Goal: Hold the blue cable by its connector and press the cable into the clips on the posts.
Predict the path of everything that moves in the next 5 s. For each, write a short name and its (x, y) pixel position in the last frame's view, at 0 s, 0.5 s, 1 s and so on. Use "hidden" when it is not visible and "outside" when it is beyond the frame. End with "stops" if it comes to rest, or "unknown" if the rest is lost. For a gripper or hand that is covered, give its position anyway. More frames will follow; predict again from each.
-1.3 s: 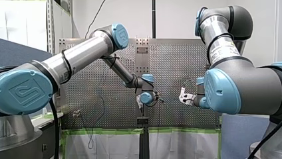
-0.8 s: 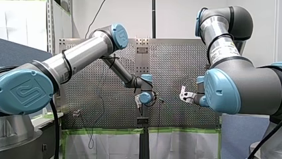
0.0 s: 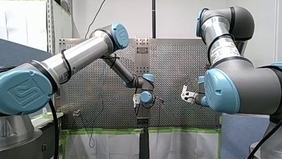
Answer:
robot's left gripper: (153, 99) (157, 103) (159, 102) (162, 104) (165, 101) (165, 100) (164, 101) (160, 101) (160, 102) (162, 100) (157, 91)

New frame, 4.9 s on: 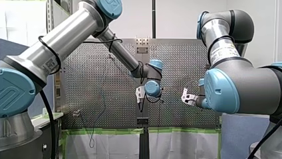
thin blue cable: (129, 90) (129, 90) (129, 90) (129, 88) (130, 85) stops
robot's left gripper: (158, 92) (153, 83) (150, 75) (145, 69) (139, 65) (133, 75) (130, 82) stops
robot's right gripper: (187, 100) (187, 100) (188, 101) (194, 95) (195, 84) (194, 72) stops

